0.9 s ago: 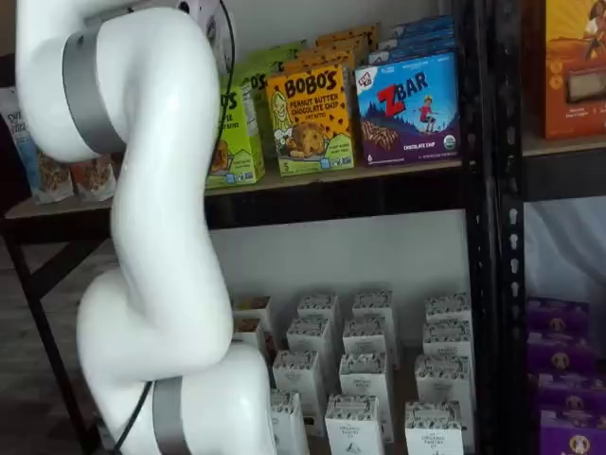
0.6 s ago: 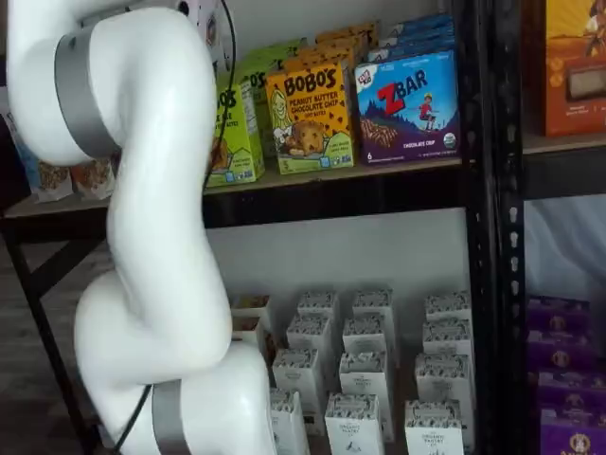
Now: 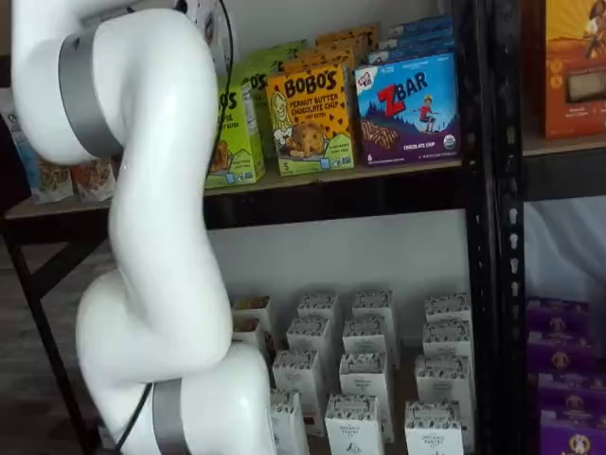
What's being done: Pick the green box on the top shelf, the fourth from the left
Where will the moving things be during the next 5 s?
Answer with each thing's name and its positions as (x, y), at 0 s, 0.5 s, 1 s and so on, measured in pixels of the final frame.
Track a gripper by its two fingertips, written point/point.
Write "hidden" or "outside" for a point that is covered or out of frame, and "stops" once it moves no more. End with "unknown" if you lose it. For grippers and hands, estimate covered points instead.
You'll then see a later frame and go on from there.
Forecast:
robot gripper: (154, 93)/(212, 82) (157, 91)/(215, 80) (161, 91)/(218, 80) (165, 93)/(220, 81) (168, 95)/(223, 84) (172, 98)/(225, 87) (175, 100)/(228, 89) stops

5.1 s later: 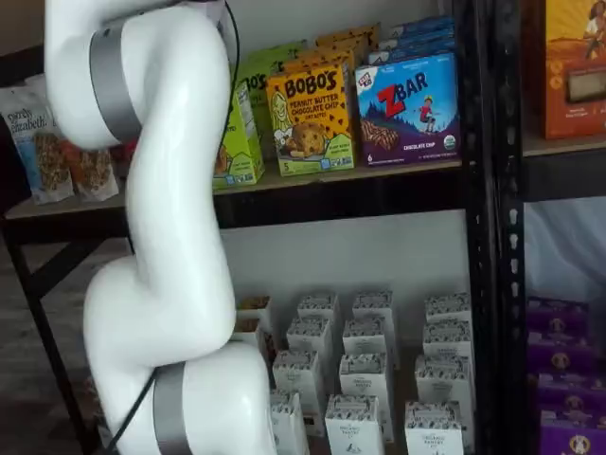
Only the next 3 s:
green Bobo's oat bites box: (219, 138) (219, 138) (218, 137) (217, 138) (215, 138) (210, 135) (208, 131)
robot gripper: (179, 100)/(226, 89) (179, 100)/(226, 89) (179, 99)/(226, 88) (176, 98)/(224, 87) (172, 97)/(222, 85) (166, 93)/(218, 82) (162, 89)/(216, 78)

